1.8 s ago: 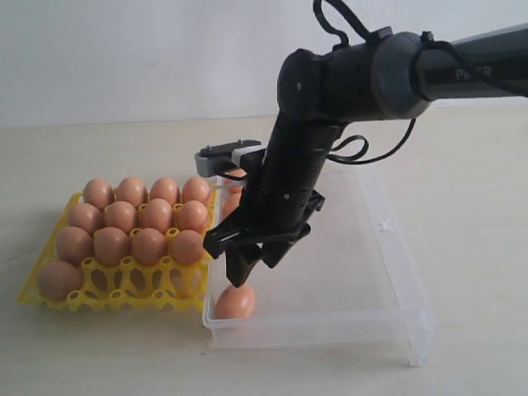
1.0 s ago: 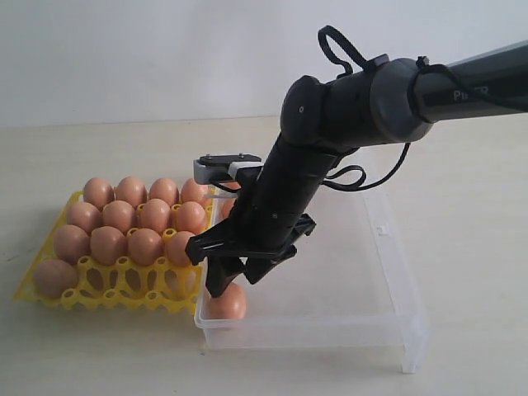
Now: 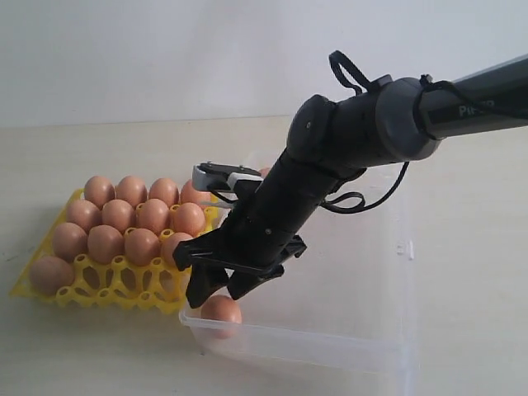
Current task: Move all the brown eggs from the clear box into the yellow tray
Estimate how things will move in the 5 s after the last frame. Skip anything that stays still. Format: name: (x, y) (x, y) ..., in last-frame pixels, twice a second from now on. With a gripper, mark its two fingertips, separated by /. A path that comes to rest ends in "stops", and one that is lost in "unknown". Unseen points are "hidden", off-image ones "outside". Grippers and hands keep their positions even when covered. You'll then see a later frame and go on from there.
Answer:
brown egg: (221, 315) (228, 312) (230, 305) (228, 301) (228, 300) (224, 300) stops
brown egg: hidden (262, 215) (262, 215) (263, 213) (263, 212) (262, 210) (269, 188) (276, 166) hidden hidden hidden
robot's right gripper: (196, 305)/(236, 297) (268, 231)/(302, 220) (256, 215)/(291, 215) (254, 207)/(288, 213) (251, 198)/(283, 211) (245, 201)/(275, 214) (246, 200)/(274, 209) (258, 155)/(289, 161) (167, 183)/(204, 169) (79, 198)/(120, 179) (55, 183)/(96, 160)

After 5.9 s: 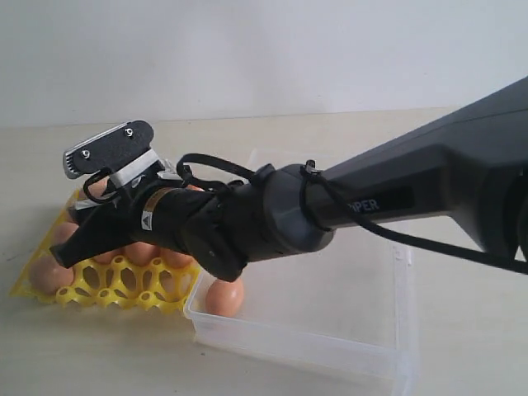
robot's right gripper: (73, 214)/(111, 191) (51, 242)/(86, 209) (53, 269)/(84, 234) (52, 274)/(83, 239) (53, 276)/(84, 241) (51, 271)/(93, 230) (116, 143)/(130, 135) (264, 197)/(288, 188) (225, 254)/(258, 253) (217, 298)/(258, 299) (213, 297)/(256, 301)

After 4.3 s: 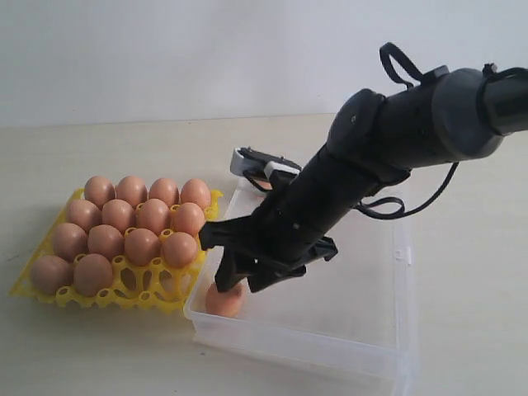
brown egg: (224, 297) (224, 298) (233, 287) (244, 281) (249, 275) hidden hidden (134, 277) (141, 262) (142, 260) (137, 263)
robot's right gripper: (215, 280)/(249, 281) (213, 291)/(256, 294) (215, 289)/(256, 294) (221, 281)/(257, 284) (249, 234)/(285, 230) (181, 203)/(224, 191) (86, 268)/(132, 242) (108, 304)/(145, 270) (120, 285)/(149, 251) (127, 280)/(154, 245) (119, 287)/(147, 251)

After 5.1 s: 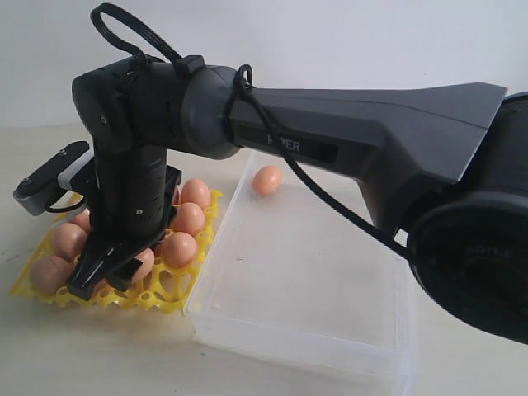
brown egg: (136, 263) (136, 260) (137, 258) (134, 262) (130, 278) stops
robot's right gripper: (118, 286)/(146, 250) (117, 283)/(145, 247) (119, 279)/(147, 244) (117, 278)/(146, 243) (117, 282)/(149, 244) (105, 208)/(145, 174) (254, 151)/(286, 140) (295, 155)/(328, 167) (269, 141)/(295, 162) (267, 165)/(291, 187) (254, 169)/(278, 190)

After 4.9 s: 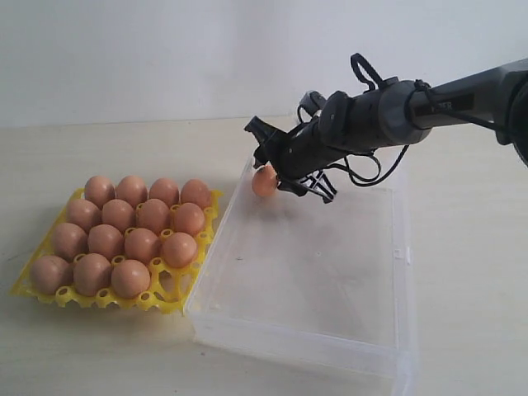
robot's right gripper: (258, 163)/(282, 184) (253, 170)/(276, 187) (254, 128)/(284, 137) (96, 226)/(135, 201) (124, 260)/(162, 237) (127, 251)/(167, 235) (131, 258)/(170, 243) (140, 265)/(179, 252) (140, 258)/(180, 246) (140, 256)/(179, 245) (139, 248)/(178, 235)

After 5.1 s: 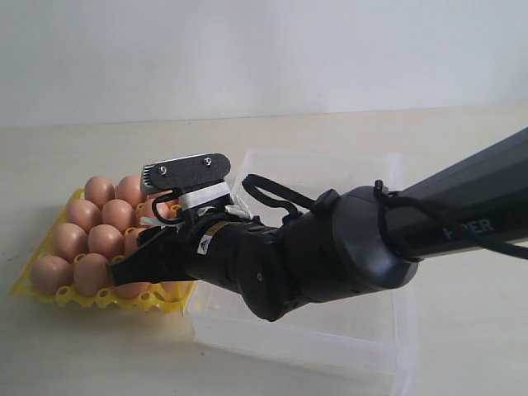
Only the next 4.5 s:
robot's right gripper: (139, 247)/(178, 234) (138, 243)/(177, 231) (133, 244)/(182, 229) (123, 198)/(171, 185) (471, 39)/(472, 38) (518, 91)/(519, 91) outside outside outside outside

